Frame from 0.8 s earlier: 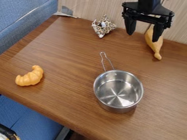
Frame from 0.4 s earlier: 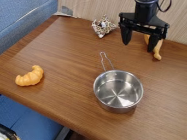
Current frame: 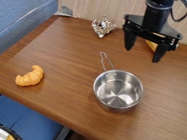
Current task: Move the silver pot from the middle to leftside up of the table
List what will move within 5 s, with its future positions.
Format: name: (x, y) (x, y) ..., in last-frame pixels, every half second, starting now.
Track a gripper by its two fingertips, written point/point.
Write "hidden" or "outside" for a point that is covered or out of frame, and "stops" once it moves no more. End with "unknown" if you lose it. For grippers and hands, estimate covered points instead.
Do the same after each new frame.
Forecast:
silver pot with wire handle: (118, 90) (118, 90) (118, 90) (112, 84) (106, 79) (100, 74) (87, 53) (73, 34) (68, 38) (69, 41) (69, 41)
black robot gripper: (128, 50)/(154, 62) (124, 75)/(152, 93) (126, 99)/(152, 118) (123, 95)/(143, 110) (120, 92)/(133, 102) (117, 88)/(124, 93) (104, 65)/(110, 69) (90, 43)/(95, 46) (83, 47)/(87, 49) (79, 48)/(88, 51) (75, 43)/(93, 47)

